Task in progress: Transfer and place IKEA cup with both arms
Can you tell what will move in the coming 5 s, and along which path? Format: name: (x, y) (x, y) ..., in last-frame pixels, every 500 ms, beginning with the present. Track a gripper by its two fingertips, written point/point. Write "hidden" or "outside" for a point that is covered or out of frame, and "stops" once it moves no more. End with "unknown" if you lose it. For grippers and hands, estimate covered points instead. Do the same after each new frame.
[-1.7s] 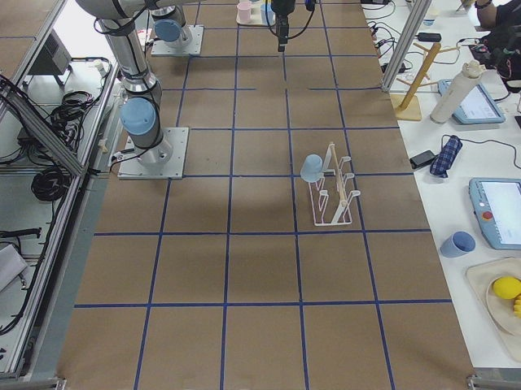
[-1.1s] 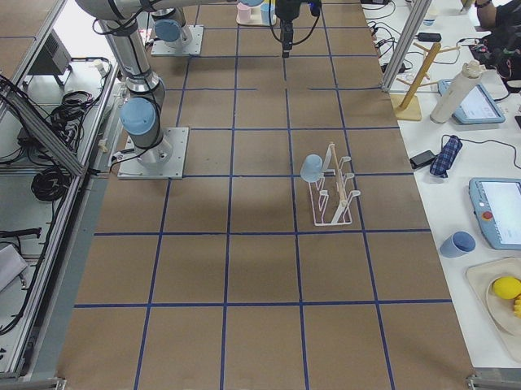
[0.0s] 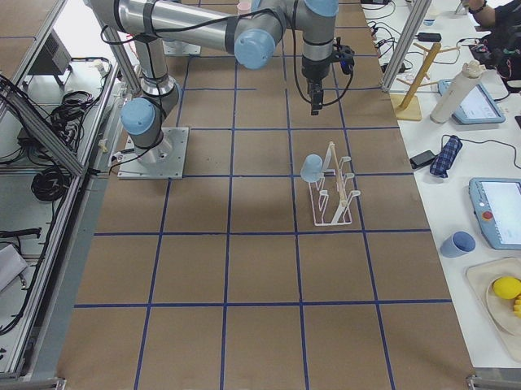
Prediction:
light blue cup: (312, 168) (312, 168) (312, 168) (312, 168) (312, 168) (312, 168) (312, 168) (311, 167) (311, 166) (310, 154) (308, 142)
robot's right gripper: (312, 95)/(315, 114) (318, 123)/(323, 143) (312, 141)/(318, 162) (310, 148)/(316, 169) (309, 152)/(313, 173) (309, 151)/(313, 172) (308, 152)/(313, 173) (308, 155)/(312, 175) (308, 156)/(311, 172) (310, 151)/(313, 166) (306, 135)/(310, 151)

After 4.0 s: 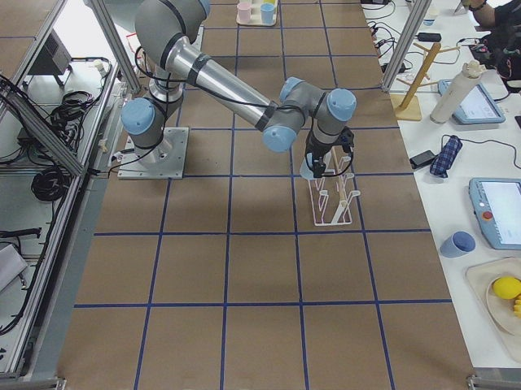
light blue cup: (311, 166) (310, 154) (308, 142) hidden hidden hidden hidden hidden hidden hidden hidden
robot's left gripper: outside outside outside outside outside outside (271, 14)/(276, 5) (275, 16)/outside (276, 15)/outside (272, 17)/outside (270, 15)/outside
robot's right gripper: (308, 156)/(311, 171) (310, 150)/(313, 166) (306, 134)/(310, 150) (298, 104)/(301, 122) (295, 72)/(293, 91) (297, 41)/(291, 60) (292, 13)/(288, 32) outside/(282, 15) outside/(272, 6) stops

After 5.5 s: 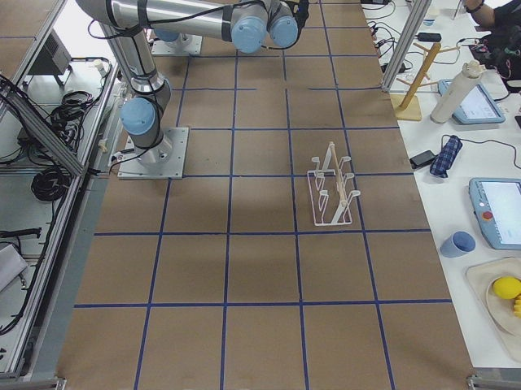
robot's left gripper: (270, 12)/outside (271, 6)/outside outside outside outside outside (284, 1)/outside (278, 17)/(278, 17) (265, 6)/(265, 6) outside outside
robot's right gripper: outside/(271, 6) outside/(271, 6) outside/(270, 9) outside/(270, 11) outside/(271, 8) outside/(268, 14) outside/(261, 27) (261, 35)/(262, 59) (270, 61)/(269, 79) (283, 55)/(282, 71) (291, 51)/(291, 66)

